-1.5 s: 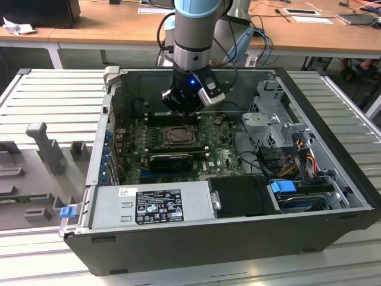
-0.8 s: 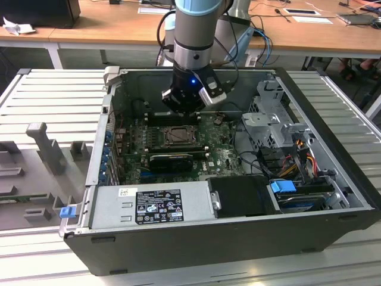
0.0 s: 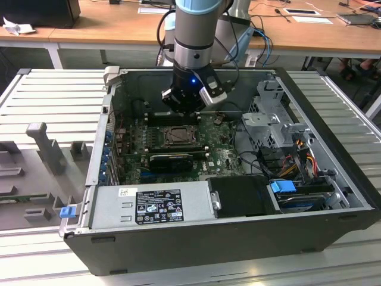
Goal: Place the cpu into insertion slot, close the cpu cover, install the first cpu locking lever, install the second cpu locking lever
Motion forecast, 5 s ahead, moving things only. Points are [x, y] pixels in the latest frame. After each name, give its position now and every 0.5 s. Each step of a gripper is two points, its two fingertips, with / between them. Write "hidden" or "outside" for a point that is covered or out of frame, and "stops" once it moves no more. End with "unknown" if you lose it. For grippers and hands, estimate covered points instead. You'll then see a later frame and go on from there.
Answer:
gripper: [186, 122]/[186, 122] [186, 119]/[186, 119] [186, 120]/[186, 120] [186, 121]/[186, 121] [187, 127]/[187, 127] [188, 135]/[188, 135] [187, 139]/[187, 139] [180, 139]/[180, 139] [177, 142]/[177, 142] stops

